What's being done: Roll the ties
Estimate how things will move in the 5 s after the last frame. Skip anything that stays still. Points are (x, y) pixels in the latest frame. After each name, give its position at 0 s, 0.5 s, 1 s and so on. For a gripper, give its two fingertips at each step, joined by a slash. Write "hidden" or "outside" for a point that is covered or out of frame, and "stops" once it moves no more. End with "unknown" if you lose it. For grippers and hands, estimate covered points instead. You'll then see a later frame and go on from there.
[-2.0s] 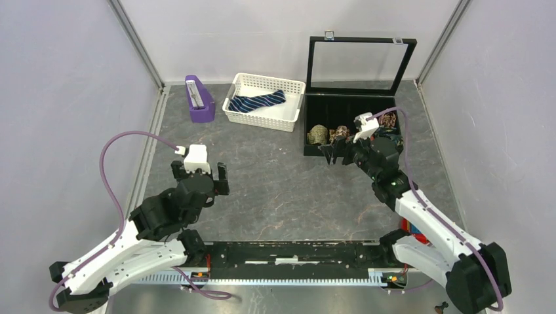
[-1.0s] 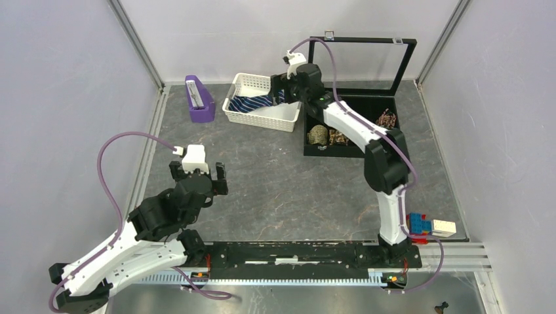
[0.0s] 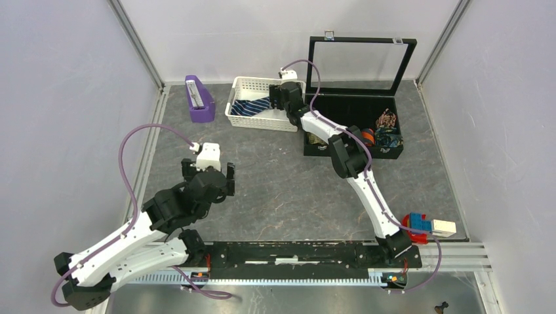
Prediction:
navy striped tie: (255, 104) (256, 104) (256, 103) (254, 102) (261, 80) (297, 86) (327, 115) (342, 154) (345, 186) (338, 192) (333, 194)
robot's right gripper: (273, 99)/(289, 96) (277, 100)/(284, 100) (278, 96)/(278, 96) (267, 93)/(267, 93) (263, 70)/(263, 70) (299, 70)/(299, 70) (362, 110)/(362, 110) (381, 143)/(381, 143) (338, 180)/(338, 180) (292, 199)/(305, 193) (298, 179)/(314, 172)

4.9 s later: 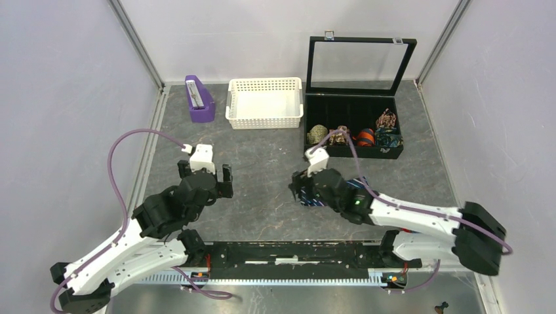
navy striped tie: (333, 194) (333, 194) (334, 194) (334, 194) (335, 194) (335, 193) (336, 190) (337, 186) (319, 191) (304, 198) (301, 200)
robot's left gripper: (204, 174)/(231, 176) (245, 182)/(265, 187) (277, 195)/(293, 199) (288, 196)/(301, 200) (290, 196)/(301, 199) (291, 197)/(301, 199) (290, 197)/(300, 200) (273, 185)/(285, 187) (239, 182)/(254, 184) (216, 186)/(232, 187) (215, 186)/(231, 187)
robot's right gripper: (290, 184)/(306, 176) (337, 179)/(354, 178) (355, 185)/(371, 188) (363, 186)/(370, 188) (357, 183)/(368, 186) (360, 182)/(367, 183) (361, 183)/(361, 183) (364, 156)/(364, 156) (317, 159)/(317, 159) (267, 185)/(267, 185) (250, 196)/(257, 194)

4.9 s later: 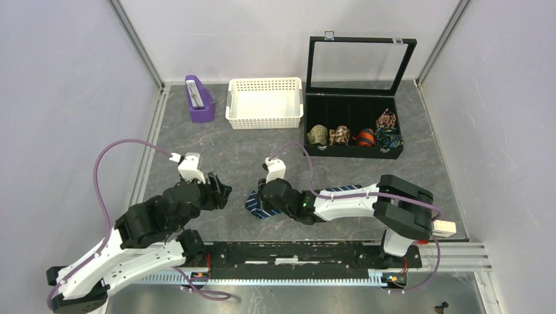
navy striped tie: (301, 200) (301, 200) (303, 201) (304, 202) (305, 203) (307, 204) stops
robot's left gripper: (215, 186)/(231, 187) (220, 194)/(235, 192) (237, 207)/(249, 205) (245, 213)/(255, 211) (248, 216)/(257, 214) (251, 216)/(260, 215) (250, 213)/(257, 212) (244, 220)/(251, 219) (243, 218)/(252, 215) (244, 229)/(253, 224) (248, 229)/(256, 225)
robot's right gripper: (257, 196)/(261, 194) (247, 192)/(253, 189) (255, 186)/(269, 180) (259, 193)/(266, 189) (262, 193)/(262, 193) (270, 200)/(270, 200) (271, 212)/(271, 212) (268, 213)/(268, 213) (265, 219)/(265, 219) (267, 223)/(267, 223) (265, 226)/(265, 226)

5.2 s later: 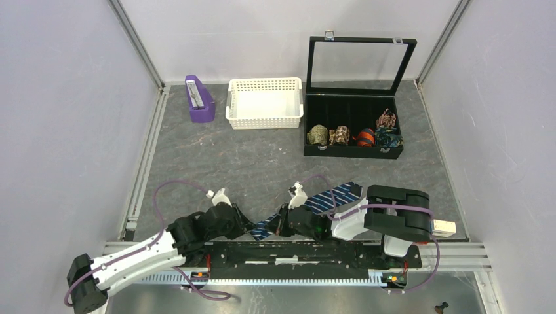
navy striped tie: (308, 208) (312, 206) (318, 202) (325, 196) stops
robot's left gripper: (252, 228)/(255, 226) (257, 220)/(257, 220) (264, 202)/(264, 202) (273, 195)/(273, 195) (262, 191)/(277, 194) (256, 190)/(278, 192) (261, 201)/(283, 201) (264, 201)/(285, 200) (265, 198)/(285, 197) (258, 203)/(278, 202) (255, 203)/(276, 202)
robot's right gripper: (265, 226)/(265, 226) (275, 212)/(284, 211) (311, 198)/(319, 197) (330, 189)/(336, 190) (310, 191)/(315, 189) (300, 195)/(304, 194) (306, 199)/(309, 198) stops

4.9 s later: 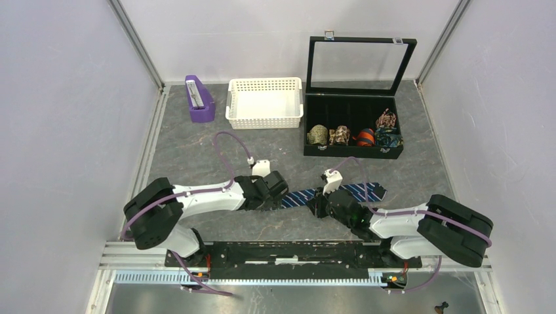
navy striped tie: (325, 196) (324, 196) (321, 195) (320, 195) (319, 195) (319, 195) (319, 195) (318, 195) (316, 196) (313, 197) (309, 197)
robot's left gripper: (256, 203)/(275, 202) (255, 201)/(277, 199) (247, 202)/(267, 199) (250, 205)/(265, 201) (255, 204)/(268, 201) (258, 203)/(269, 201) (263, 200)/(270, 199) (262, 201)/(269, 200) (266, 203)/(266, 202) (259, 203)/(259, 203) (249, 201)/(249, 201)
robot's right gripper: (306, 202)/(308, 201) (296, 195)/(301, 193) (283, 202)/(285, 201) (276, 202)/(277, 201) (274, 201)/(275, 200) (274, 202)/(274, 202) (274, 202)/(274, 202) (274, 202)/(274, 202) (273, 202)/(273, 202) (272, 204)/(272, 203) (259, 202)/(259, 202)

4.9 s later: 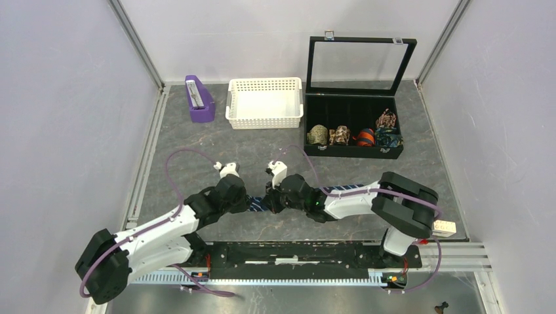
navy striped tie: (310, 197) (304, 199) (299, 201) (299, 201) (299, 202) (299, 202) (299, 200) stops
robot's left gripper: (250, 201)/(250, 201) (245, 200)/(245, 200) (240, 203)/(240, 203) (242, 202)/(242, 202) (240, 202)/(240, 202) (244, 204)/(244, 204) (250, 198)/(250, 198) (245, 194)/(245, 194) (247, 195)/(247, 195) (254, 196)/(254, 196) (258, 196)/(262, 197)
robot's right gripper: (261, 202)/(261, 202) (249, 206)/(249, 206) (245, 207)/(245, 207) (249, 208)/(249, 208) (241, 209)/(241, 209) (248, 205)/(248, 205) (255, 203)/(255, 203) (274, 197)/(274, 197) (289, 193)/(289, 193) (302, 190)/(302, 190) (305, 191)/(305, 191)

